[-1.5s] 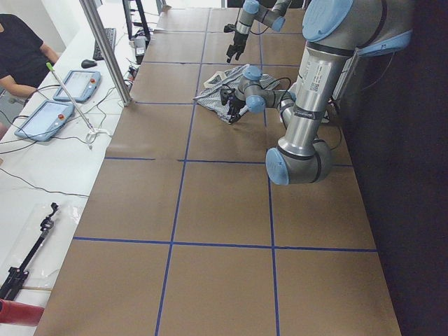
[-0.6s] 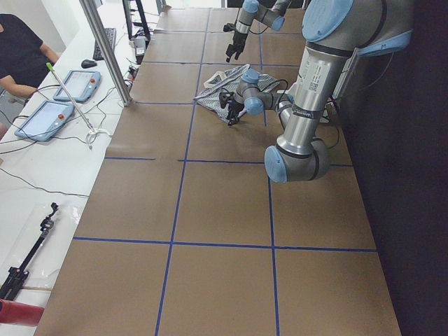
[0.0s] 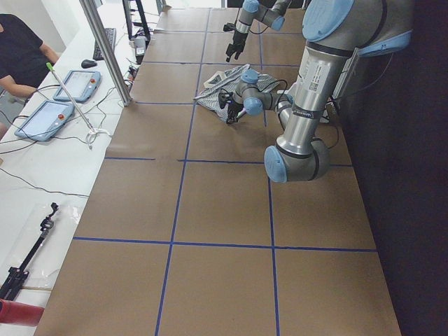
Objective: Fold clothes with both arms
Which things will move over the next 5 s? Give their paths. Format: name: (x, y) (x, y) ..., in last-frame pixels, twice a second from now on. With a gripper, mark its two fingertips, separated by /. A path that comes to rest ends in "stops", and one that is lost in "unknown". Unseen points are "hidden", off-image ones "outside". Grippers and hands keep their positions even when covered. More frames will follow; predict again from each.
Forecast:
striped shirt: (232, 94) (222, 100) (212, 107) (202, 114) stops
robot's left gripper: (228, 124)/(228, 123) (220, 123)/(220, 123) (189, 124)/(189, 123) (155, 127)/(155, 126) (161, 127)/(161, 121) (171, 124)/(171, 118) stops
robot's right gripper: (228, 64)/(236, 62) (228, 64)/(235, 62) (226, 62)/(234, 61) (226, 61)/(233, 60) (225, 68)/(232, 66) (232, 86)/(236, 80) (237, 102)/(238, 92) (239, 105)/(238, 95) (240, 105)/(238, 95) (240, 97)/(237, 86) (242, 88)/(239, 78)

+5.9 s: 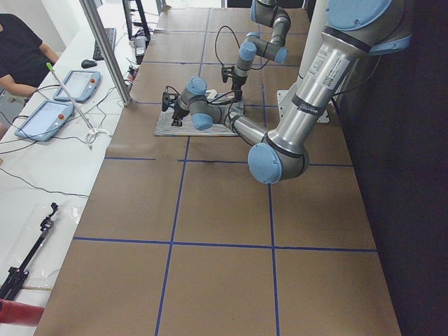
robot's right gripper: (236, 103)/(234, 92) (236, 103)/(234, 92) (234, 99)/(232, 88) (234, 89)/(231, 78) (227, 92)/(224, 81) (218, 103)/(217, 92) (216, 103)/(215, 92) (214, 101)/(213, 90) (213, 96)/(211, 85) (213, 96)/(213, 86) (223, 102)/(227, 94)

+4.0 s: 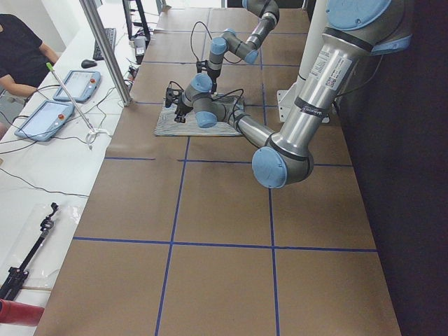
robot's left gripper: (176, 121)/(177, 115) (176, 121)/(177, 115) (176, 121)/(177, 115) (177, 121)/(177, 115) (177, 121)/(177, 115) (176, 121)/(177, 115) (176, 122)/(177, 115) (177, 122)/(177, 116) (205, 121)/(203, 114) (238, 128)/(234, 120) (248, 131)/(244, 123)
robot's right gripper: (213, 96)/(211, 85) (213, 96)/(213, 86) (223, 102)/(227, 94) (226, 104)/(231, 99) (228, 102)/(233, 97) (233, 103)/(238, 98) (236, 102)/(236, 101) (235, 99)/(235, 99) (236, 94)/(237, 93) stops

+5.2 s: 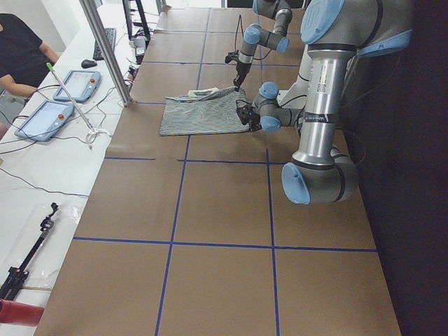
striped shirt: (204, 113) (205, 112) (206, 112) (211, 108) (217, 104) (212, 105) (206, 105) (202, 106) stops
robot's left gripper: (250, 131)/(246, 124) (251, 132)/(248, 126) (250, 129)/(249, 128) (250, 120)/(250, 120) (248, 98)/(247, 98) (208, 98)/(208, 98) (192, 112)/(192, 111) (173, 119)/(172, 116) (177, 112)/(176, 106) (190, 108)/(190, 108) (190, 111)/(190, 111)
robot's right gripper: (237, 93)/(238, 92) (237, 92)/(238, 92) (237, 92)/(238, 92) (240, 90)/(241, 90) (248, 76)/(249, 76) (219, 73)/(219, 73) (196, 85)/(197, 85) (181, 87)/(184, 85) (176, 83)/(185, 78) (184, 79)/(193, 74) (185, 78)/(194, 74)

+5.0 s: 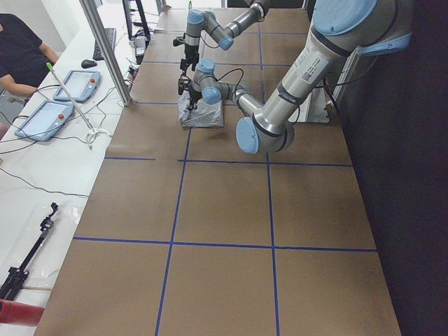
robot's left gripper: (190, 110)/(190, 110) (178, 113)/(178, 113) (165, 106)/(165, 106) (151, 126)/(151, 126) (129, 162)/(130, 161) (137, 187)/(147, 175) (159, 216)/(171, 193) (191, 252)/(201, 227) (201, 245)/(211, 221) (193, 243)/(205, 221) (190, 242)/(202, 220)
robot's right gripper: (185, 78)/(194, 74) (188, 76)/(196, 72) (189, 73)/(197, 68) (187, 54)/(193, 49) (191, 26)/(193, 21) (205, 12)/(205, 6) (215, 13)/(214, 7) stops

